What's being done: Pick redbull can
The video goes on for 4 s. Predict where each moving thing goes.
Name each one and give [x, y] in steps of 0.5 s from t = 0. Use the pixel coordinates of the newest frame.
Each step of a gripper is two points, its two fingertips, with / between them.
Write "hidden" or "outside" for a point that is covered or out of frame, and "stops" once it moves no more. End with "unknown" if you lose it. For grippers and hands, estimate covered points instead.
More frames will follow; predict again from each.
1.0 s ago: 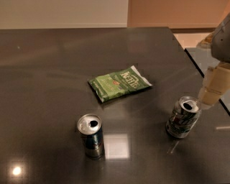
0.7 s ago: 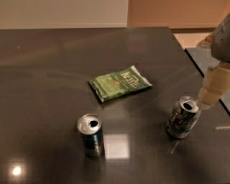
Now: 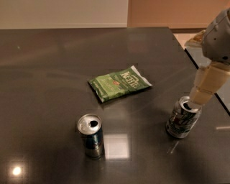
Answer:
blue and silver Red Bull can: [92, 136] [92, 136] [92, 136] [92, 136] [92, 136] [92, 136] [93, 134] [94, 130] [96, 126]
robot gripper: [186, 45]/[193, 106] [155, 50]/[169, 110] [129, 62]/[146, 123] [108, 75]/[129, 140] [92, 89]/[118, 157] [83, 97]/[111, 167] [80, 103]/[104, 162] [81, 109]/[97, 149] [82, 115]/[90, 137]

